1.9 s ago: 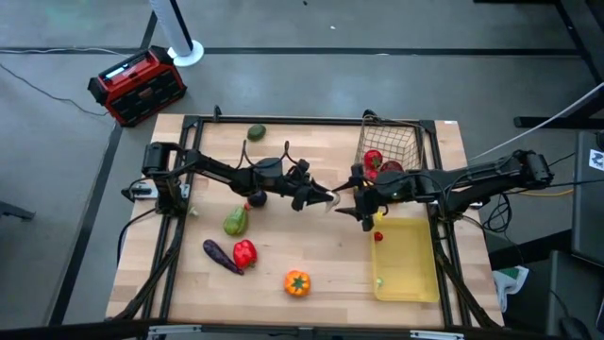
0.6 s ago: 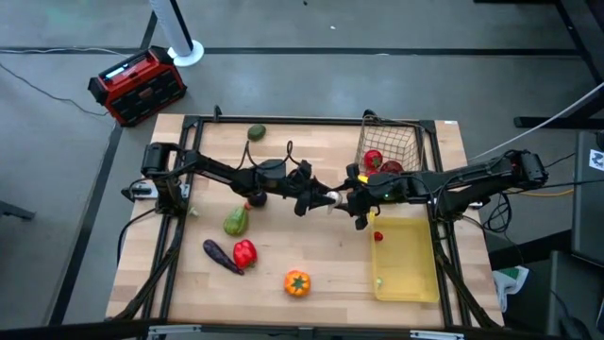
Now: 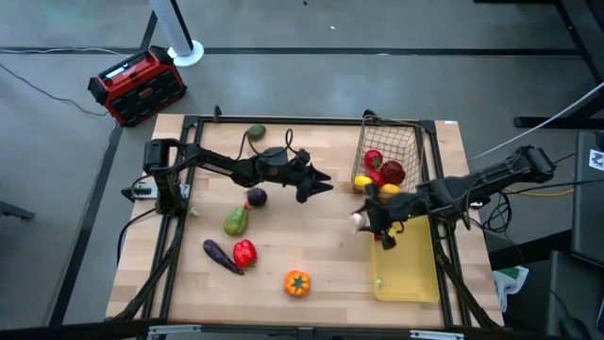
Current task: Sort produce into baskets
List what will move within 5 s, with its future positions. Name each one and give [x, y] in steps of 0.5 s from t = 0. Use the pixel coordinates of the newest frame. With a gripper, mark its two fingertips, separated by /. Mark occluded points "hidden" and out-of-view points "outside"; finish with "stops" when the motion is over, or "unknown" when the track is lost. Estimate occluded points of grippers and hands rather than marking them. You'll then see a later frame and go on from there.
white garlic bulb: [358, 221] [377, 237] [393, 252] [400, 264] [408, 277] stops
dark green avocado: [256, 132] [256, 132] [256, 132] [256, 132] [256, 132] [256, 132] [256, 132] hidden hidden hidden [327, 161]
robot's left gripper: [331, 180]/[333, 189] [330, 177]/[332, 186] [325, 160]/[328, 168] [318, 143]/[323, 151] [302, 122]/[308, 131] [268, 121]/[275, 130] [258, 125]/[265, 134] [257, 130]/[262, 140] [257, 135]/[262, 141] [283, 153]/[288, 158] [331, 157]/[333, 164]
robot's right gripper: [356, 229]/[352, 217] [390, 255]/[387, 243] [392, 256]/[390, 245] [394, 257]/[392, 239] stops

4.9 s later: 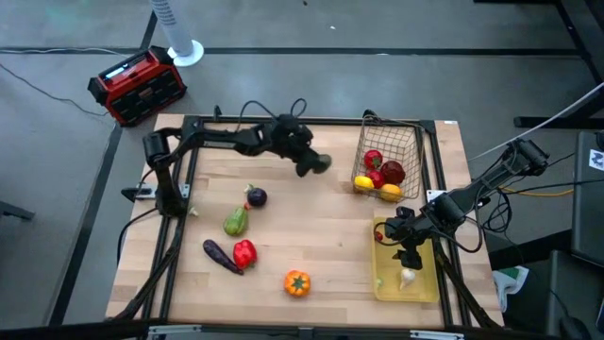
dark green avocado: [322, 162] [345, 157] [369, 162] [365, 169] [364, 173] [369, 165] stops
small red tomato: [373, 159] [373, 159] [373, 159] [373, 159] [375, 157] [384, 150] stops
robot's left gripper: [322, 159]/[325, 166] [344, 150]/[347, 160] [367, 157]/[371, 168] [366, 164]/[369, 174] [364, 162]/[369, 179] [358, 152]/[364, 171] [328, 160]/[331, 181] [305, 218]/[302, 241] [298, 244]/[293, 269] [296, 248]/[294, 271] [295, 255]/[291, 281]

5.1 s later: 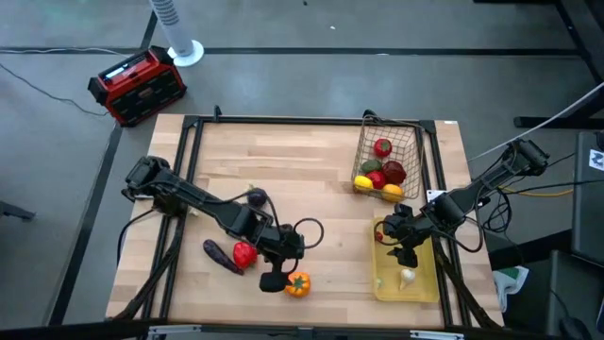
large orange-red tomato: [297, 283] [297, 284] [298, 289] [300, 289] [315, 271] [333, 249] [349, 231] [352, 229] [356, 227] [360, 222] [367, 203]
robot's left gripper: [294, 259]/[290, 285] [292, 273]/[286, 299] [297, 274]/[292, 300] [301, 273]/[296, 297] [304, 270]/[302, 291] [322, 242]/[320, 261] [348, 225]/[348, 238] [351, 223]/[351, 235] [355, 223]/[354, 234] [356, 222]/[354, 234] [358, 215]/[354, 231]
robot's right gripper: [388, 254]/[387, 235] [387, 254]/[386, 234] [387, 254]/[386, 234] [386, 253]/[385, 233] [379, 252]/[378, 231] [368, 247]/[364, 225] [362, 235]/[359, 214] stops

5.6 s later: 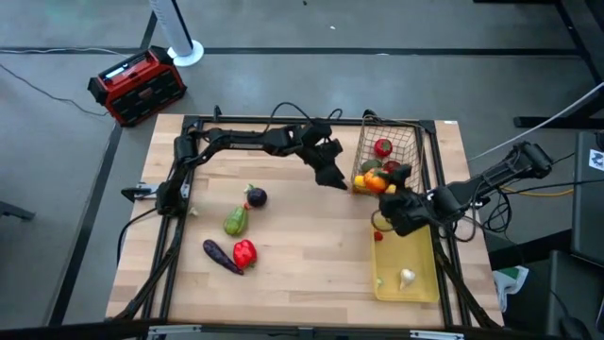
large orange-red tomato: [376, 180] [384, 178] [392, 176] [398, 178] [398, 178] [398, 178] [398, 178] [398, 181] [399, 182] hidden hidden
round purple eggplant: [257, 197] [257, 197] [257, 197] [257, 197] [257, 197] [257, 197] [257, 197] [260, 202] [292, 197] [311, 197] [331, 196]
robot's left gripper: [344, 180]/[346, 190] [345, 185]/[347, 196] [341, 188]/[342, 201] [286, 171]/[292, 191] [257, 180]/[267, 199] [254, 188]/[265, 205] [256, 191]/[267, 208] [260, 198]/[268, 208] [293, 198]/[301, 207] [334, 190]/[336, 198] [341, 190]/[341, 199]
robot's right gripper: [375, 189]/[378, 174] [382, 181]/[385, 166] [382, 187]/[386, 165] [382, 187]/[386, 166] [382, 188]/[385, 167] [382, 188]/[385, 167] [382, 188]/[385, 167] [382, 191]/[385, 170] [376, 184]/[381, 162] [350, 201]/[351, 176] [340, 210]/[337, 185]

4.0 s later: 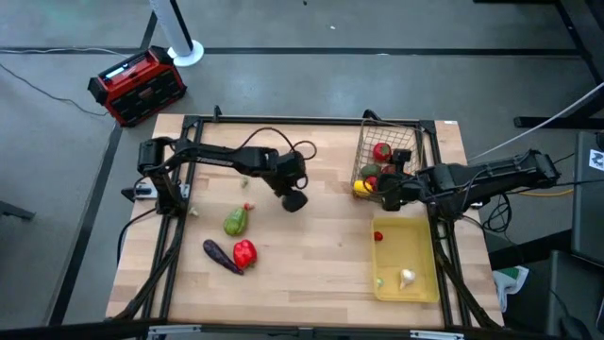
round purple eggplant: [292, 197] [311, 197] [331, 196] [338, 197] [339, 197] [339, 197] [340, 198] [367, 219] [392, 234] hidden hidden
robot's left gripper: [293, 198]/[301, 207] [334, 190]/[336, 198] [341, 190]/[341, 199] [345, 191]/[344, 201] [346, 191]/[344, 202] [345, 191]/[343, 203] [344, 189]/[341, 205] [333, 193]/[329, 206] [323, 200]/[322, 212] [268, 195]/[276, 212] [242, 186]/[256, 203]
robot's right gripper: [376, 184]/[381, 162] [350, 201]/[351, 176] [340, 210]/[337, 185] [335, 211]/[332, 184] [334, 208]/[332, 188] [334, 209]/[332, 188] [336, 210]/[333, 189] [361, 231]/[357, 210] [393, 249]/[390, 230] [394, 256]/[392, 237] [394, 257]/[392, 237]

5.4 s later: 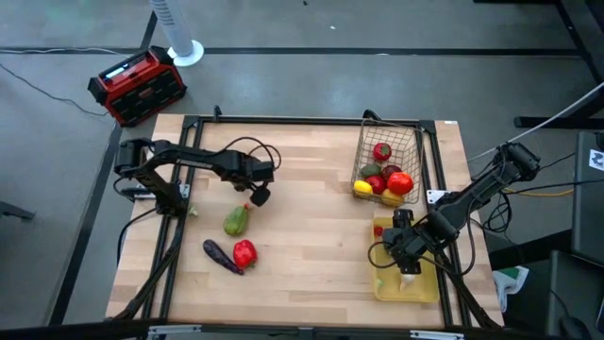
robot's left gripper: [240, 182]/[256, 195] [239, 177]/[254, 185] [242, 179]/[250, 184] [248, 184]/[253, 186] [285, 191]/[289, 194] [311, 198]/[313, 201] [319, 205]/[320, 208] [318, 210]/[319, 214] [318, 212]/[319, 215] stops
robot's right gripper: [394, 260]/[391, 234] [394, 260]/[391, 234] [394, 259]/[391, 234] [390, 263]/[387, 237] [381, 267]/[378, 242] [348, 237]/[353, 210] [325, 234]/[327, 205] [312, 228]/[316, 200] [312, 226]/[314, 202] [313, 220]/[314, 206] [312, 221]/[313, 209]

